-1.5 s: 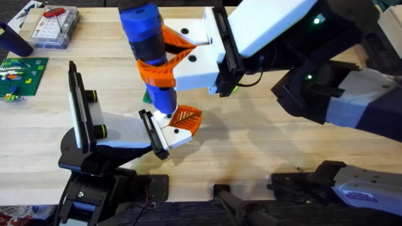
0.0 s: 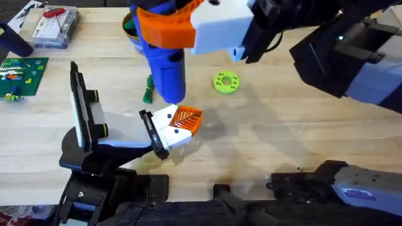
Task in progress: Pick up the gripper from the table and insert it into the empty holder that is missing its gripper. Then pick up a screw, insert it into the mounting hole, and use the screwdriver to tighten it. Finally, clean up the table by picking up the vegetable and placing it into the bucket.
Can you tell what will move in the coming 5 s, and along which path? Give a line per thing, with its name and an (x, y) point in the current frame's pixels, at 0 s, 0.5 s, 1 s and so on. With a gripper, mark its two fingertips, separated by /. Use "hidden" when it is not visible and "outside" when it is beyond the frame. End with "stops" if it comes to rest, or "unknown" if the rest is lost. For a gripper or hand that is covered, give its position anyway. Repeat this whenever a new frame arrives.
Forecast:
blue electric screwdriver: (160, 38) (156, 47) (152, 56) (149, 65) stops
right gripper: (138, 14)/(146, 0) (137, 33)/(144, 16) (137, 52)/(142, 33) (136, 72)/(139, 49) stops

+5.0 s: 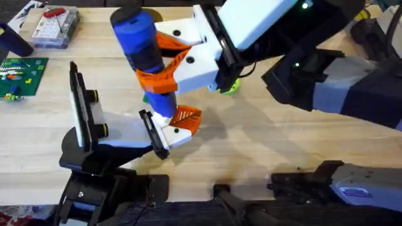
blue electric screwdriver: (149, 65) (152, 52) (155, 38) (189, 33) (244, 34) (286, 36) (287, 54) (282, 56) (276, 63) (273, 64) (271, 66)
left gripper: (201, 110)/(202, 112) (201, 110)/(202, 112) (201, 110)/(202, 112) (198, 107)/(199, 109) (192, 102)/(194, 104) (166, 85)/(169, 86) (145, 61)/(149, 63) (142, 63)/(146, 64) (142, 73)/(146, 74) (131, 76)/(153, 80) (123, 77)/(160, 83)
right gripper: (136, 72)/(139, 50) (134, 47)/(139, 29) (132, 21)/(139, 8) (166, 19)/(175, 5) (225, 33)/(235, 13) (263, 39)/(273, 22) (265, 58)/(274, 45) (262, 61)/(270, 50) (259, 67)/(266, 56) (256, 69)/(271, 55) (255, 69)/(278, 48)

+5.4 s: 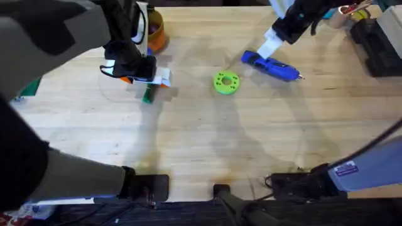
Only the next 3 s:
left gripper: (131, 83)/(164, 87) (133, 85)/(164, 88) (133, 86)/(164, 89) (137, 86)/(160, 88) (145, 81)/(154, 81) (146, 74)/(151, 73) (144, 72)/(148, 72)
right gripper: (258, 56)/(285, 33) (263, 50)/(289, 26) (265, 49)/(291, 24) (270, 49)/(298, 24) (280, 50)/(317, 28) (288, 56)/(330, 40) (292, 62)/(334, 50)

